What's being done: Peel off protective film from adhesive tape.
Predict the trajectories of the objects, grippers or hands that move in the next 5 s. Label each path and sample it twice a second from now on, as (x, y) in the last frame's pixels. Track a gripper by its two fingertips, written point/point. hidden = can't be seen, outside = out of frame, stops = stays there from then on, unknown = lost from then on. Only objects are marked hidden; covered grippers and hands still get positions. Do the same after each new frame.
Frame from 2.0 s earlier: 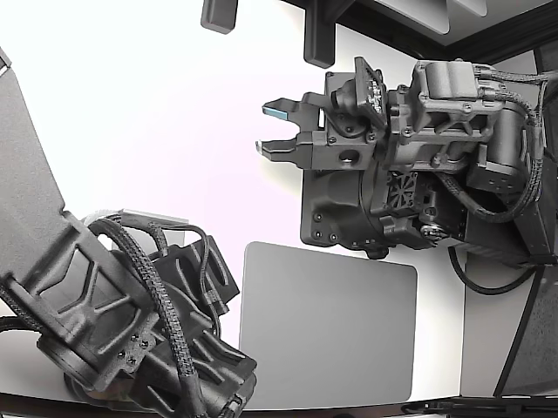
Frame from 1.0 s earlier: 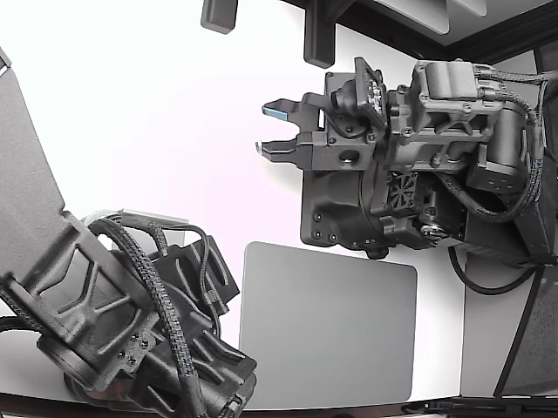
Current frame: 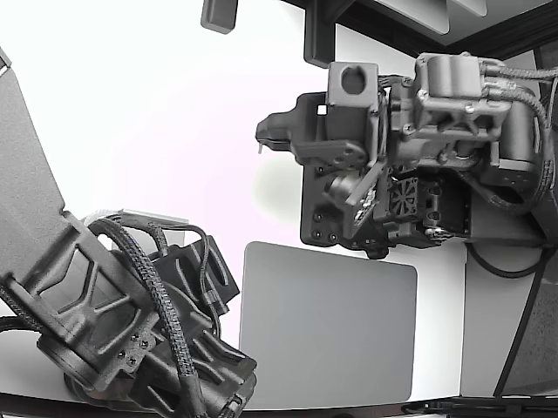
right gripper: (257, 134)/(258, 139) (232, 157)/(233, 163) (215, 181)/(217, 187) (204, 197)/(206, 203) (197, 202)/(199, 208) (194, 204)/(196, 210) (193, 205)/(195, 211) stops

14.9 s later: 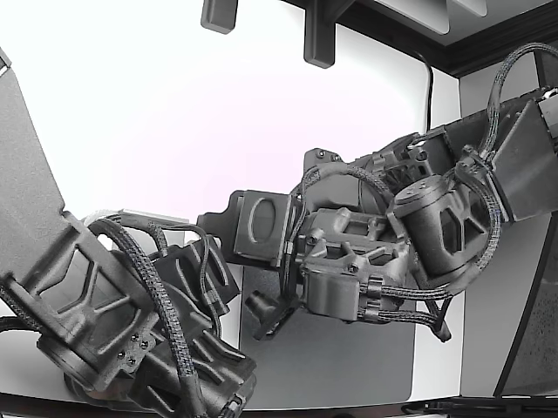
right gripper: (197, 221)/(200, 226) (198, 225)/(200, 230) (197, 227)/(199, 232) (195, 229)/(198, 234) (193, 229)/(195, 234) (192, 229)/(195, 234) (192, 230)/(195, 235) (192, 230)/(195, 235) (195, 226)/(197, 232) (199, 226)/(201, 231) (220, 217)/(221, 224)

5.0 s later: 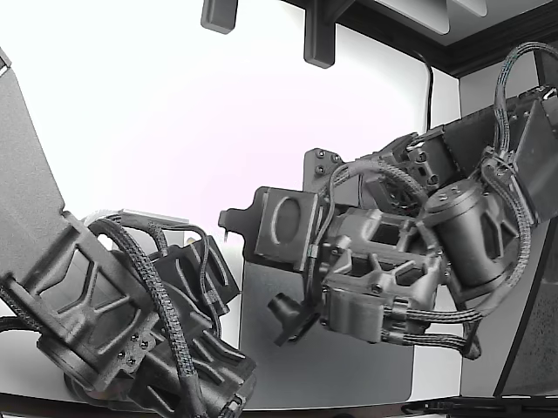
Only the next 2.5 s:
right gripper: (220, 217)/(221, 224) (260, 192)/(268, 223) (283, 142)/(287, 183) (274, 106)/(271, 145) (267, 112)/(262, 150) (262, 115)/(256, 153)

